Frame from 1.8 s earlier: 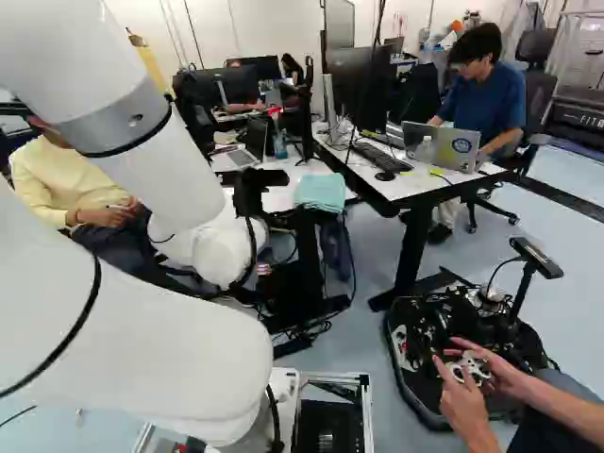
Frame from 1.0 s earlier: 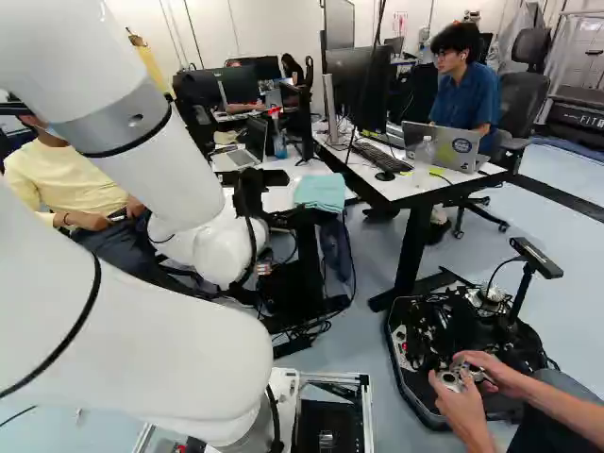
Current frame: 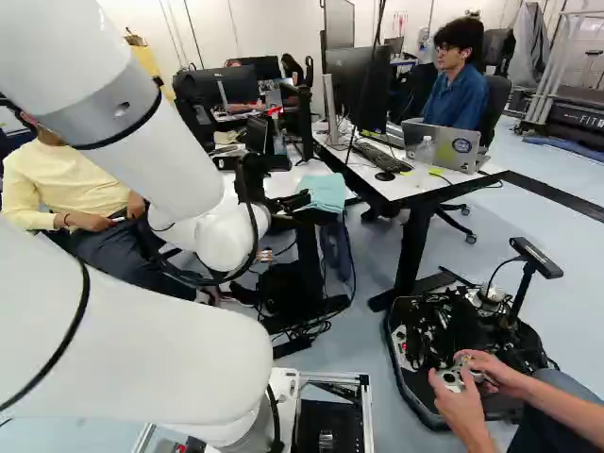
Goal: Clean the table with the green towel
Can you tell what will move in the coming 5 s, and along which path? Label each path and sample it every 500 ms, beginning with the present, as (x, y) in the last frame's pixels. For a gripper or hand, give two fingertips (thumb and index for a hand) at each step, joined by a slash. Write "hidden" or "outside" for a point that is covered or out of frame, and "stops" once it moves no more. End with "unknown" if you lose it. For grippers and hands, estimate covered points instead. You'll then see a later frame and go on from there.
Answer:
hand on the left: (464, 369)/(432, 370) (463, 369)/(433, 374) (463, 371)/(433, 378) stops
robot's right gripper: (261, 202)/(303, 203) (273, 192)/(314, 193) (285, 182)/(325, 184) (295, 176)/(334, 178) (302, 176)/(338, 178) (306, 178)/(341, 180) (307, 182)/(341, 184) (307, 186)/(340, 188) (306, 189)/(338, 192) (305, 193)/(337, 195) (305, 195)/(337, 197)

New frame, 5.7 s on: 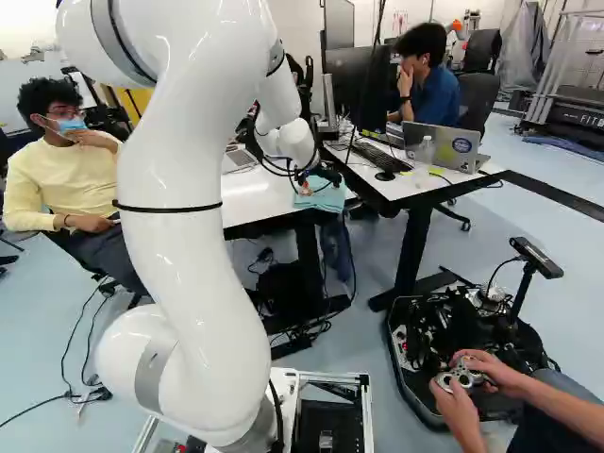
green towel: (320, 193) (320, 192) (319, 191) (319, 191) (318, 191) (318, 191) (318, 190) (317, 188) (317, 186) (316, 183) (315, 176)
hand on the left: (453, 380)/(432, 380) (454, 380)/(432, 380) (454, 380)/(432, 380) (453, 380)/(432, 380) (453, 380)/(432, 380) (453, 379)/(432, 379) (467, 371)/(434, 378) stops
robot's right gripper: (307, 196)/(335, 198) (311, 195)/(332, 197) (315, 196)/(328, 197) (319, 196)/(324, 197) (320, 196)/(323, 197) (320, 196)/(323, 197) (321, 193)/(323, 193) (320, 186)/(322, 186) (319, 180)/(321, 180) (318, 174)/(321, 175) (317, 168)/(320, 169)

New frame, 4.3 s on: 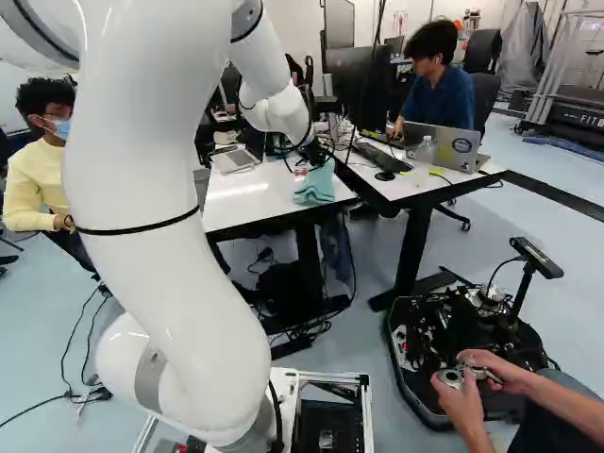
green towel: (316, 185) (315, 179) (314, 173) (309, 166) (301, 157) (294, 159) (287, 164) (281, 168) (273, 171) (267, 173) (263, 173)
robot's right gripper: (319, 177)/(321, 177) (318, 171)/(320, 171) (315, 165)/(318, 165) (311, 158)/(313, 158) (302, 148)/(304, 148) (297, 150)/(299, 150) (290, 156)/(292, 156) (283, 161)/(285, 160) (276, 162)/(279, 162) (269, 164)/(271, 164) (263, 164)/(266, 164)

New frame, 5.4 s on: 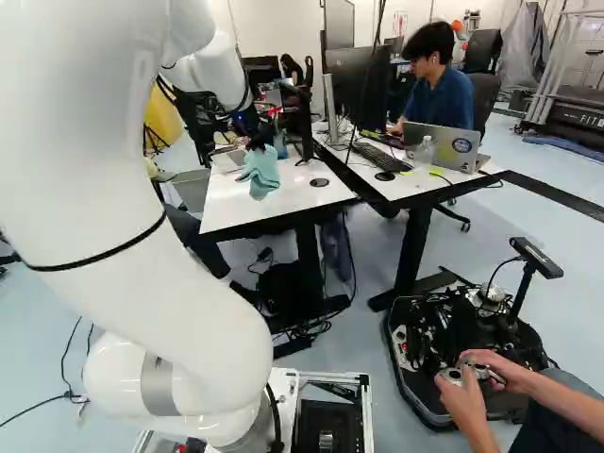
green towel: (261, 172) (260, 168) (258, 164) (257, 163) (257, 168) (259, 172) (261, 177) (262, 182) (263, 186) stops
robot's right gripper: (262, 162)/(264, 162) (262, 159)/(264, 159) (259, 157)/(261, 156) (257, 156)/(259, 156) (258, 160)/(260, 159) (260, 166)/(262, 165) (260, 172)/(262, 171) (262, 175)/(264, 175) (263, 181)/(265, 181) (264, 187)/(266, 187) (264, 187)/(266, 187)

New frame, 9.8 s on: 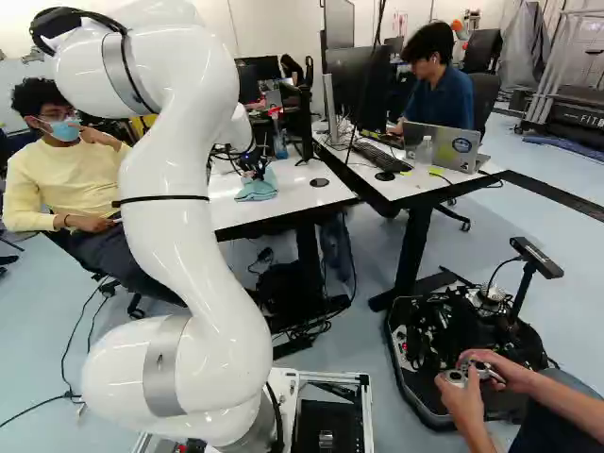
green towel: (258, 187) (266, 185) (267, 187) (266, 190) (265, 193) (262, 193) (260, 197) (258, 201) (257, 205) (259, 206) (271, 201)
robot's right gripper: (259, 191)/(261, 191) (270, 190)/(272, 190) (269, 195)/(271, 195) (267, 197)/(269, 197) (266, 189)/(268, 189) (262, 186)/(264, 186) (258, 192)/(260, 192) (255, 198)/(258, 198) (257, 198)/(259, 198) (261, 197)/(263, 197) (275, 194)/(277, 194)

